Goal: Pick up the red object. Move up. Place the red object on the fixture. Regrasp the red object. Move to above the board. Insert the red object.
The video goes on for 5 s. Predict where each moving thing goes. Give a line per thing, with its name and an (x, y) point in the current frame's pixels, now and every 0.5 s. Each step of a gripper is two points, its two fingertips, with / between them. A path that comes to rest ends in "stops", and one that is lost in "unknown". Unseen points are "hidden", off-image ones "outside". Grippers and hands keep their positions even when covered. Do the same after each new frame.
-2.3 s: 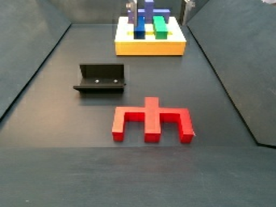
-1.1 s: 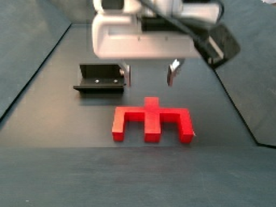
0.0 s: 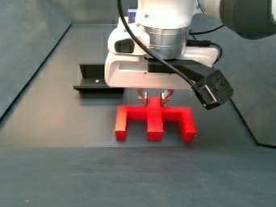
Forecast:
red three-pronged block: (155, 118) (152, 116) (153, 114) (154, 104) (153, 94) (141, 82) (125, 57) (116, 43) (107, 36) (98, 43) (96, 49)
gripper: (144, 107)/(160, 108) (142, 105)/(157, 105) (143, 103)/(158, 104) (142, 98)/(158, 99) (144, 85)/(161, 86) (131, 72)/(148, 73) (116, 44)/(134, 44) (105, 27)/(123, 26) (98, 22)/(114, 22) (90, 28)/(105, 28) (86, 37)/(101, 37)

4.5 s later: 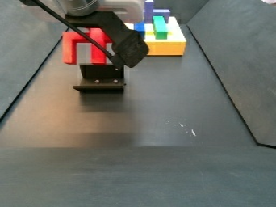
red three-pronged block: (98, 43) (96, 49) (95, 55) (97, 61) (99, 68) stops
gripper: (90, 28)/(105, 28) (86, 37)/(101, 37) (88, 41)/(102, 42) (90, 47)/(104, 48) (92, 56)/(106, 56) (84, 56)/(114, 57) (77, 45)/(109, 46) (73, 37)/(105, 37) (71, 36)/(104, 35) (69, 38)/(102, 36) (68, 35)/(102, 35)

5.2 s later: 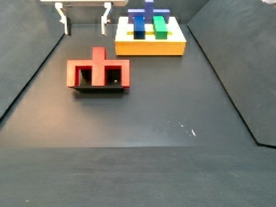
red three-pronged block: (98, 70) (98, 70) (98, 70) (98, 70) (98, 70) (98, 69) (97, 67) (97, 65) (97, 64) (91, 58) (80, 2)
gripper: (69, 34)/(102, 34) (71, 36)/(103, 37) (75, 42)/(107, 45) (79, 55)/(111, 57) (80, 58)/(111, 59) (81, 58)/(112, 59) (90, 57)/(104, 58) (91, 55)/(105, 55) (90, 54)/(104, 54) (85, 47)/(100, 47) outside

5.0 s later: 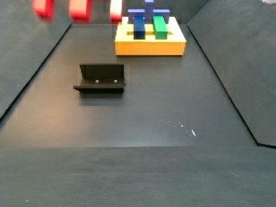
red three-pronged block: (80, 2) hidden hidden hidden hidden hidden hidden (151, 4) (152, 7) stops
gripper: outside outside outside outside outside outside outside outside outside (146, 0)/(158, 0) outside

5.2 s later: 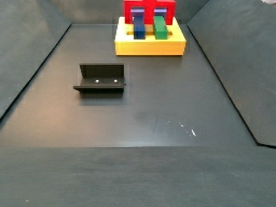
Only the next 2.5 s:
red three-pronged block: (150, 7) (149, 9) (149, 9) (151, 11) (150, 15) (150, 19)
gripper: outside outside/(154, 0) outside/(154, 0) (145, 3)/(156, 3) (144, 10)/(156, 10) (144, 11)/(155, 11)

